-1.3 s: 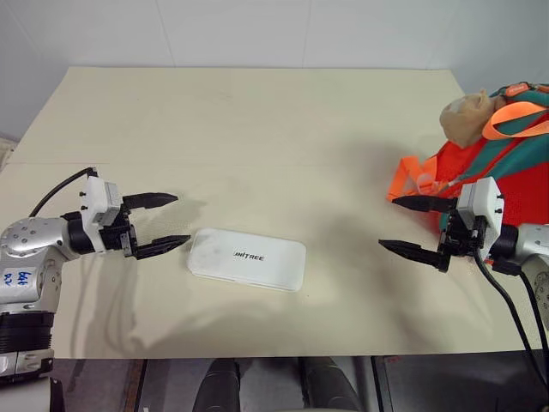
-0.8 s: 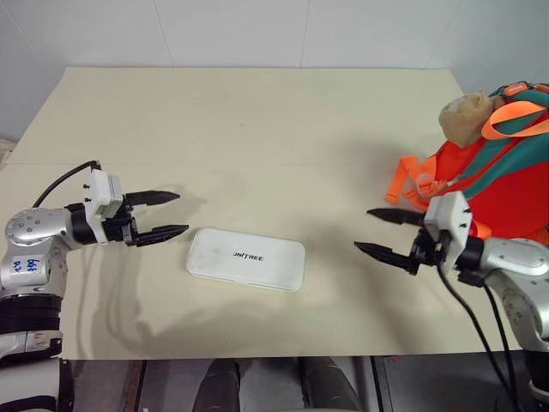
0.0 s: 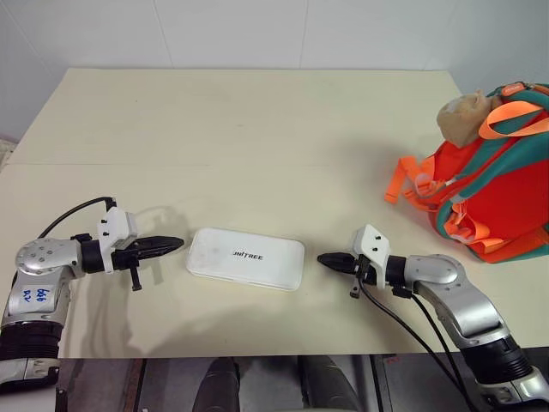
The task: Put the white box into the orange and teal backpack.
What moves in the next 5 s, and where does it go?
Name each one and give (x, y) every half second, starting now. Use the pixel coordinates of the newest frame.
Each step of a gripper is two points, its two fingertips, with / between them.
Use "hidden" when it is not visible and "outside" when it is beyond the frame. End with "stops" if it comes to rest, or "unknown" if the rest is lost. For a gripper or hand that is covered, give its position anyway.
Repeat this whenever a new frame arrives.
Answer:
white Unitree box: (246, 259) (254, 259) (262, 259) (269, 258) stops
left gripper: (184, 241)/(184, 243) (193, 247)/(193, 249) (203, 253)/(203, 256) (212, 259)/(212, 262) (214, 260)/(214, 262) (209, 256)/(210, 261) (193, 241)/(198, 255) (191, 243)/(198, 255) (207, 260)/(214, 268) (218, 267)/(226, 273) (226, 265)/(236, 270)
right gripper: (317, 257)/(317, 259) (325, 252)/(325, 255) (333, 248)/(333, 250) (342, 247)/(342, 249) (339, 256)/(339, 257) (340, 250)/(339, 254) (352, 238)/(347, 255) (351, 243)/(343, 264) (342, 250)/(331, 265) (335, 253)/(322, 265) (327, 253)/(314, 264)

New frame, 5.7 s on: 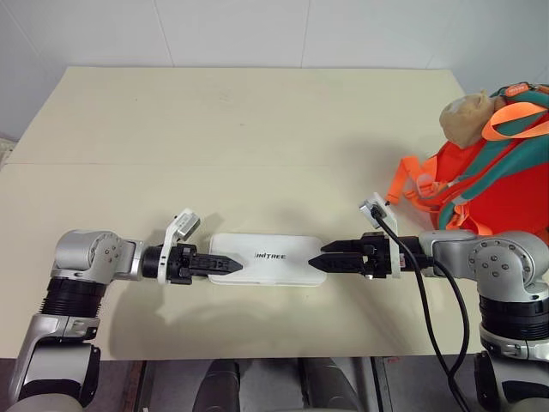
white Unitree box: (268, 259) (274, 257) (262, 235) (264, 224) (257, 219) (235, 215) (201, 207) (186, 190) (200, 145) (229, 147) (226, 185)
orange and teal backpack: (504, 174) (504, 174) (504, 174) (504, 174) (506, 174) (469, 184) (411, 203) (376, 216) stops
beige plush keychain: (467, 119) (467, 119) (467, 119) (467, 119) (470, 116) (426, 140) (354, 182) (310, 210) (304, 211) stops
left gripper: (232, 264)/(244, 267) (240, 263)/(246, 265) (232, 247)/(237, 249) (233, 238)/(238, 239) (229, 236)/(234, 236) (209, 233)/(213, 233) (179, 227)/(182, 226) (163, 217)/(167, 216) (170, 187)/(174, 185) (196, 187)/(200, 185) (195, 210)/(199, 211)
right gripper: (320, 249)/(307, 262) (322, 245)/(310, 259) (446, 198)/(411, 209) (478, 197)/(436, 202) (463, 169)/(429, 167) (435, 187)/(412, 189) (398, 230)/(381, 240) (375, 258)/(362, 274) (364, 262)/(350, 278) (355, 261)/(340, 277) (353, 259)/(338, 274)

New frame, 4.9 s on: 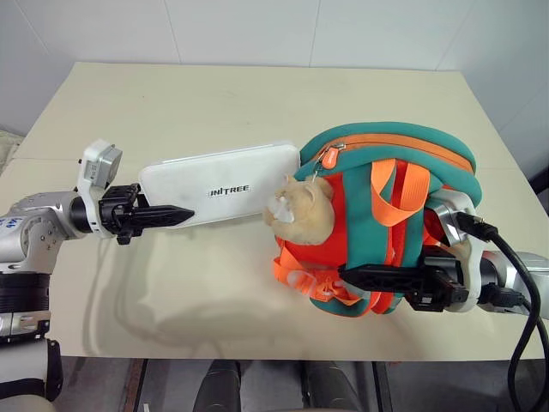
white Unitree box: (221, 185) (247, 181) hidden hidden hidden hidden hidden hidden hidden hidden hidden
orange and teal backpack: (377, 217) (378, 215) (375, 216) (371, 217) (369, 215) (366, 214) (365, 213) (363, 213) (361, 213) (362, 208) (362, 202)
beige plush keychain: (300, 211) (299, 207) (289, 205) (279, 203) (274, 197) (269, 194) (276, 199) (282, 200) (261, 179) (254, 197) (247, 214)
left gripper: (190, 212)/(195, 213) (211, 203)/(216, 205) (247, 196)/(250, 199) (284, 189)/(285, 194) (292, 177)/(288, 195) (262, 165)/(258, 203) (266, 170)/(258, 216) (270, 179)/(263, 220) (241, 170)/(242, 186) (236, 183)/(237, 205) (230, 197)/(232, 223)
right gripper: (353, 260)/(338, 275) (353, 257)/(337, 271) (345, 258)/(329, 272) (337, 259)/(321, 273) (331, 257)/(315, 271) (328, 257)/(313, 271) (327, 255)/(311, 269) (326, 254)/(310, 268) (323, 254)/(308, 268) (343, 241)/(315, 261) (363, 227)/(321, 254)

